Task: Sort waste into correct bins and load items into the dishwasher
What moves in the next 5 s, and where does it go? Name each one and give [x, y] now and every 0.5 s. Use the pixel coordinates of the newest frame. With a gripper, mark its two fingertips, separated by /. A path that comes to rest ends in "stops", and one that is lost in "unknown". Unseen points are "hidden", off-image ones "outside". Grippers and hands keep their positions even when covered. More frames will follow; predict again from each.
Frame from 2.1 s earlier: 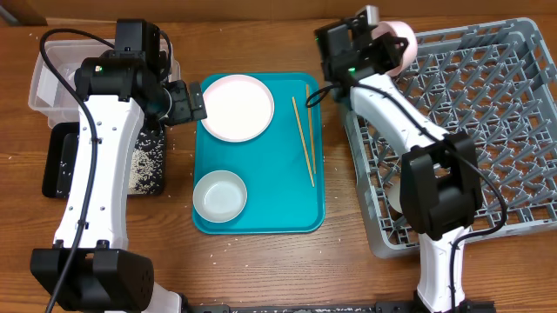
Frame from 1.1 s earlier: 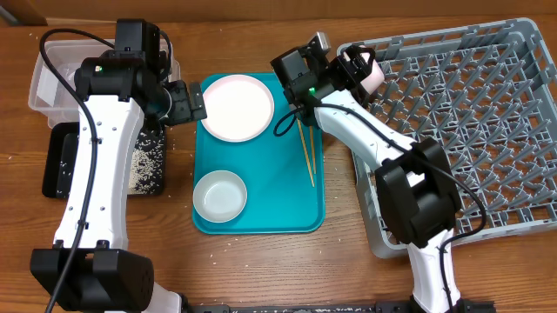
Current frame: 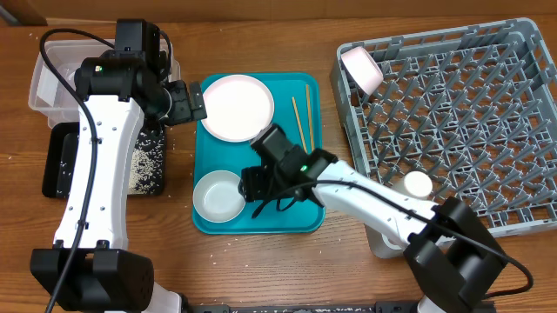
pale grey-white bowl: [219, 196] [240, 187] [276, 166] [384, 103] [413, 99] [408, 102] [407, 101] [410, 107] [399, 116] [386, 125] [379, 130]
robot's right gripper: [243, 189]/[266, 186] [255, 198]/[260, 198] [311, 163]/[311, 163] [440, 108]/[440, 108] [433, 99]/[433, 99] [427, 108]/[427, 108] [429, 101]/[429, 101] [430, 108]/[431, 108] [401, 122]/[412, 116] [369, 115]/[400, 105] [273, 104]/[311, 105]

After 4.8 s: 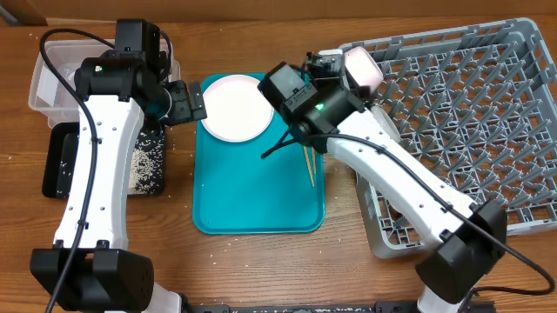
pink plate: [237, 108] [237, 108] [237, 108] [239, 112] [254, 126] [254, 128] [253, 145] [294, 94] [384, 67] [421, 68] [424, 74]
robot's right gripper: [324, 104]/[369, 101] [260, 110]/[288, 114] [259, 120]/[280, 125] [276, 129]/[291, 133] [286, 161]/[297, 162] [287, 152]/[297, 153] [293, 148]/[293, 148] [334, 93]/[335, 93] [453, 62]/[453, 62] [481, 62]/[482, 62] [475, 69]/[475, 69]

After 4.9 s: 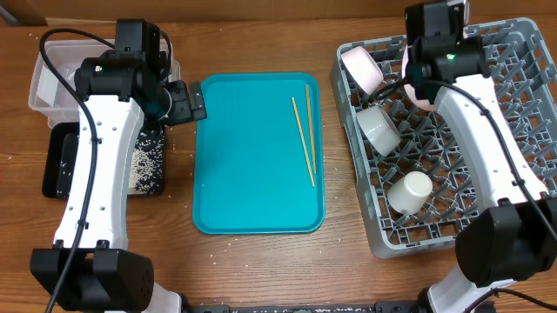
pink plate: [426, 71] [419, 87] [419, 93] stops
wooden chopstick: [303, 142] [303, 142] [303, 142] [303, 142] [303, 142] [303, 142] [303, 143] [304, 136] [374, 107] [464, 111] [473, 132]
robot's right gripper: [478, 62]/[478, 62] [456, 81]/[479, 76] [431, 82]/[483, 78] [340, 76]/[388, 74] [295, 130]/[319, 126] [296, 140]/[316, 136] [301, 141]/[312, 139] [314, 153]/[314, 153] [377, 85]/[377, 85] [488, 116]/[488, 116] [466, 120]/[482, 139]

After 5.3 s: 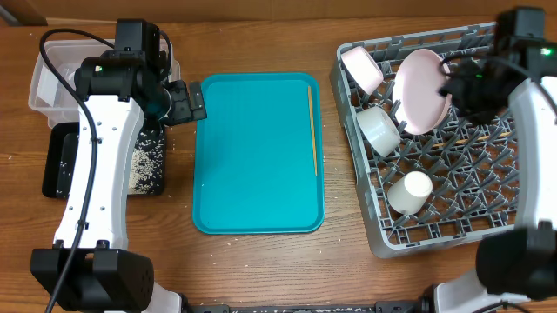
wooden chopstick: [312, 130] [312, 130] [312, 130] [309, 134] [305, 138] [338, 123] [435, 83] [464, 128] [459, 146] [461, 163] [461, 163]
robot's right gripper: [441, 100]/[462, 115] [313, 112]/[334, 110] [310, 127]/[329, 125] [306, 127]/[324, 125] [312, 129]/[315, 129] [308, 131]/[308, 131] [458, 83]/[458, 83] [513, 121]/[522, 144] [501, 119]/[518, 148] [510, 125]/[548, 177] [523, 216]/outside

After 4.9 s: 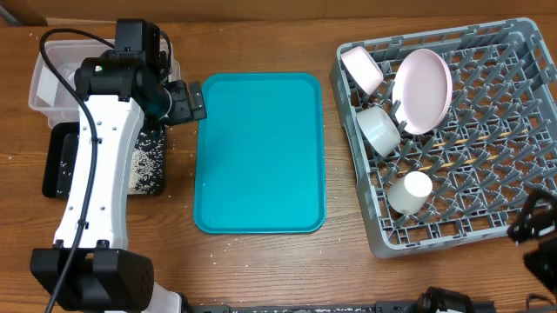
robot's left gripper: [155, 123]/[200, 111] [155, 123]/[201, 111] [155, 123]/[201, 111] [155, 123]/[201, 111] [155, 123]/[201, 111] [143, 108]/[191, 96] [150, 140]/[201, 142] [162, 178]/[209, 183] [166, 183]/[211, 187] stops
robot's right gripper: [523, 209]/outside [493, 167]/[550, 194] [417, 165]/[462, 170] [409, 175]/[451, 182] stops

